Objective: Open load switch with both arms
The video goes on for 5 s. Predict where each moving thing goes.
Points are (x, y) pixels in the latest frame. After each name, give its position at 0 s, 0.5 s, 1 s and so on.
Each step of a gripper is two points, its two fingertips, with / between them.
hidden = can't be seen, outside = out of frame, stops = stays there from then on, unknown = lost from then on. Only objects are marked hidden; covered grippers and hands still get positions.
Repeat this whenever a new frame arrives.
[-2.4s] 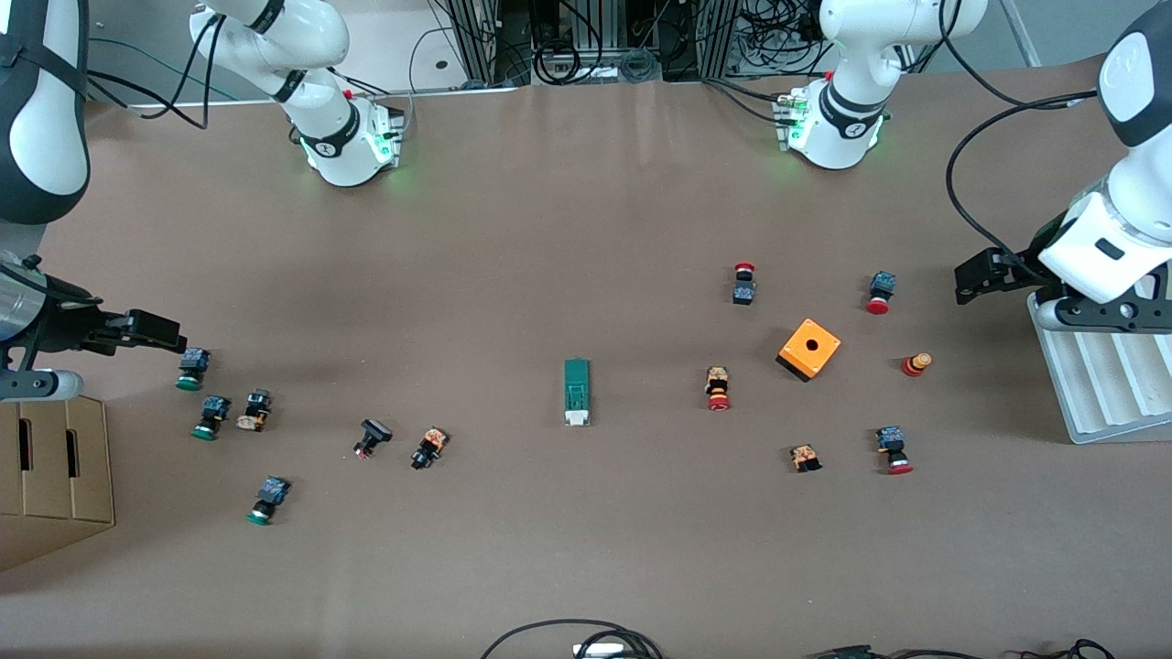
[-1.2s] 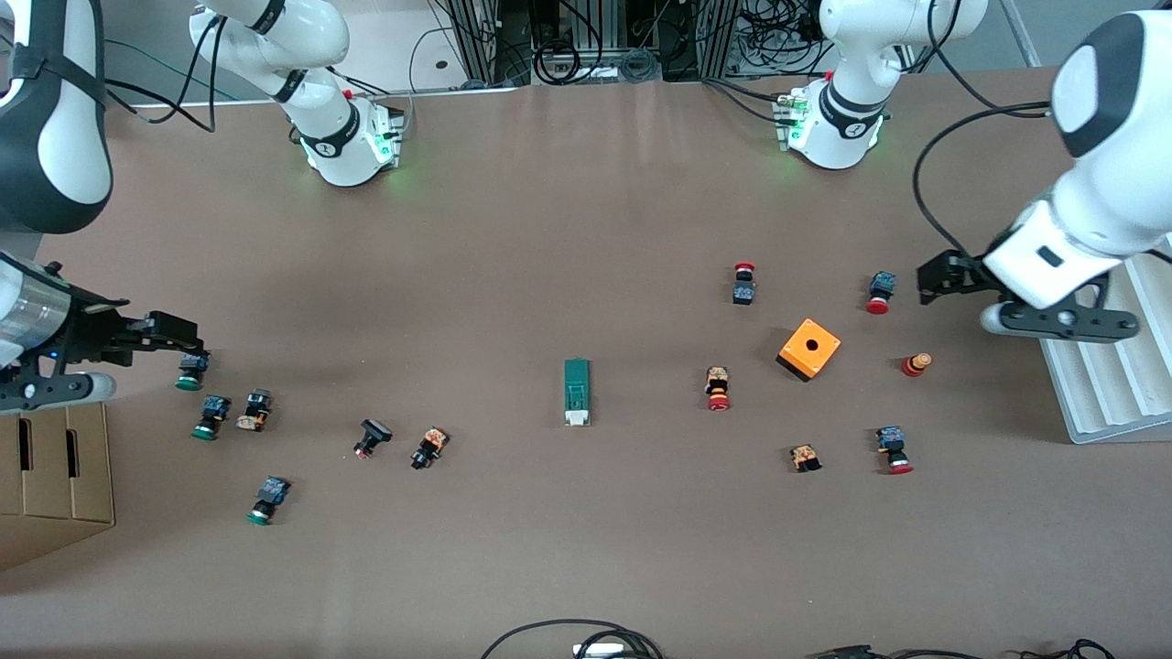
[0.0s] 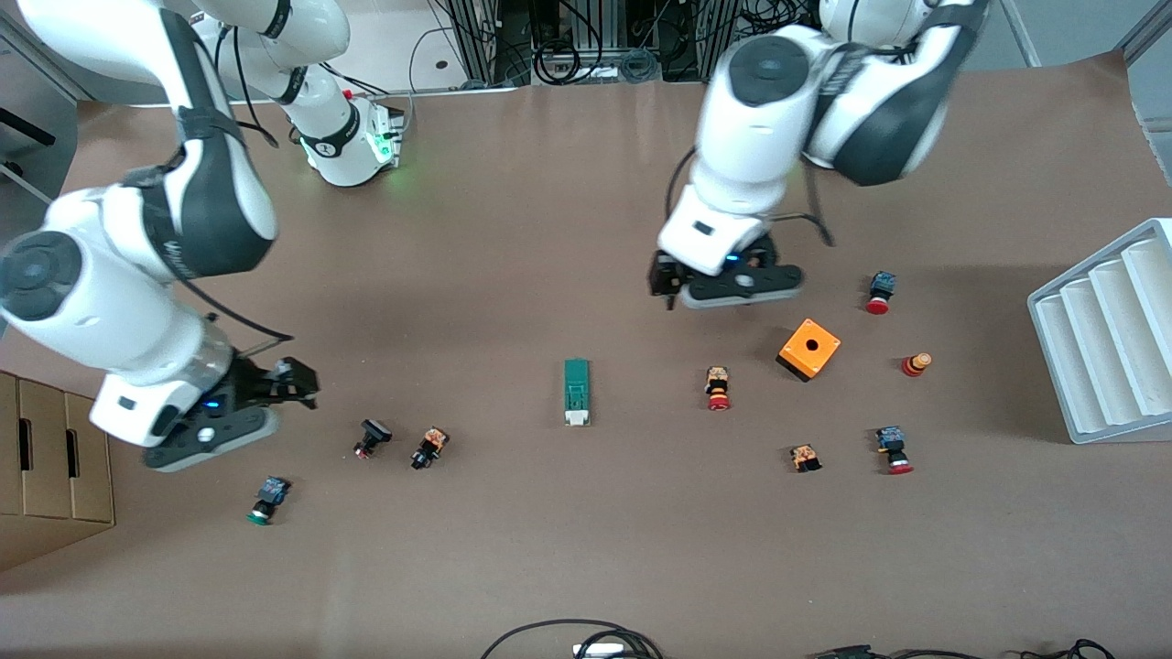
robot's left gripper: (674, 305)/(738, 297) (601, 317)/(661, 307) (573, 313)/(628, 302) (560, 329)/(611, 319) (552, 338)/(602, 331) (553, 345)/(600, 341) (553, 357)/(599, 353) (555, 361)/(600, 358) stops
robot's right gripper: (244, 429)/(308, 405) (331, 433)/(389, 399) (381, 464)/(425, 417) (463, 460)/(493, 409) (497, 466)/(517, 414) (526, 459)/(541, 409) (538, 455)/(550, 407) (546, 445)/(555, 397) (556, 436)/(561, 387) (565, 432)/(567, 383) (574, 428)/(575, 381)

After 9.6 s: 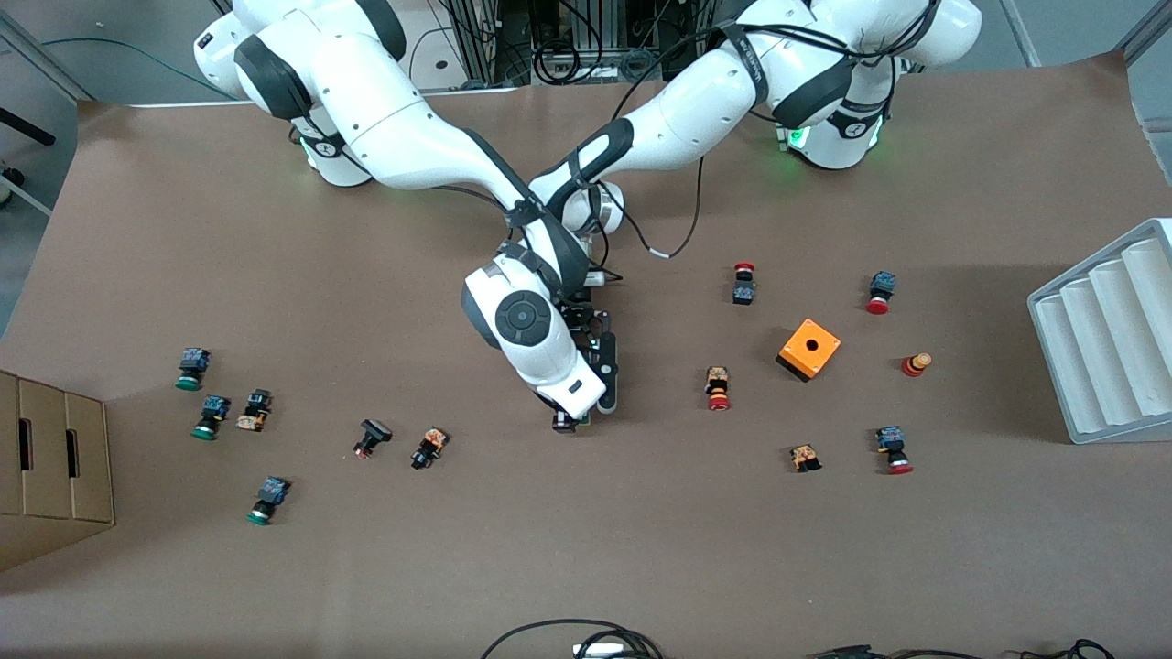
robot's right gripper: (574, 421)/(575, 387) (574, 419)/(575, 385) (573, 413)/(574, 379) (573, 409)/(573, 375) (575, 404)/(575, 371) (575, 400)/(576, 367) (570, 395)/(572, 362) (569, 393)/(570, 361) (568, 389)/(569, 357) stops

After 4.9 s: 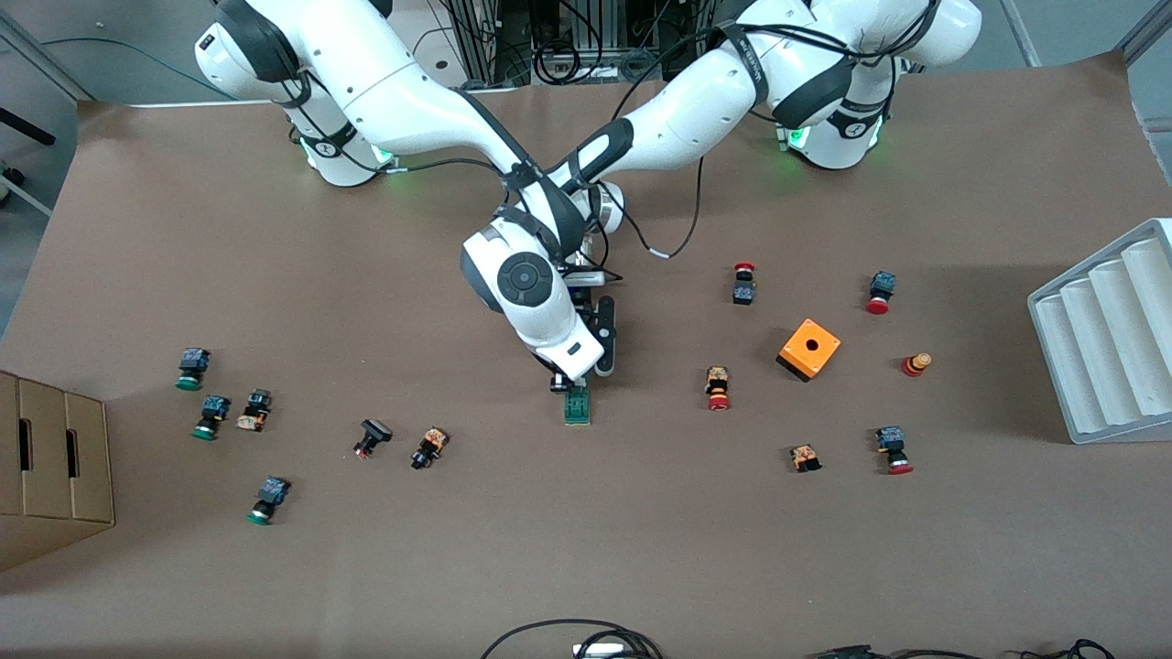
robot's right gripper: (570, 383)/(572, 352) (571, 382)/(573, 352) (571, 380)/(573, 351) (572, 380)/(574, 351) (572, 380)/(574, 352) (572, 380)/(575, 352) (574, 385)/(578, 343) (579, 386)/(591, 339) (561, 370)/(593, 325) (480, 386)/(533, 346) (350, 414)/(412, 385)

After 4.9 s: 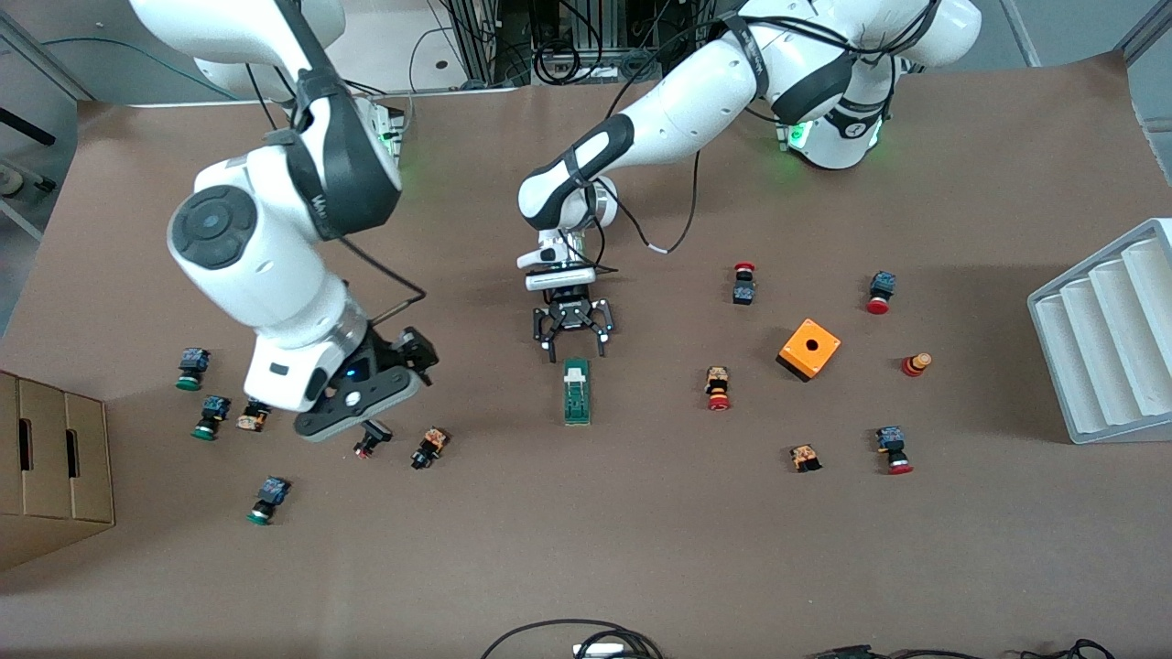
robot's left gripper: (556, 363)/(601, 357) (556, 350)/(600, 342) (557, 330)/(604, 325) (579, 328)/(633, 332) (641, 326)/(704, 337) (766, 322)/(839, 332) (907, 314)/(980, 320) (960, 299)/(1031, 299) stops
robot's right gripper: (363, 413)/(425, 383) (285, 404)/(349, 384) (222, 389)/(286, 375) (176, 381)/(240, 366) (157, 384)/(220, 366) (151, 388)/(217, 368) (143, 388)/(209, 371) (119, 374)/(189, 355) (125, 357)/(195, 338) (139, 359)/(207, 341) (143, 359)/(209, 351)

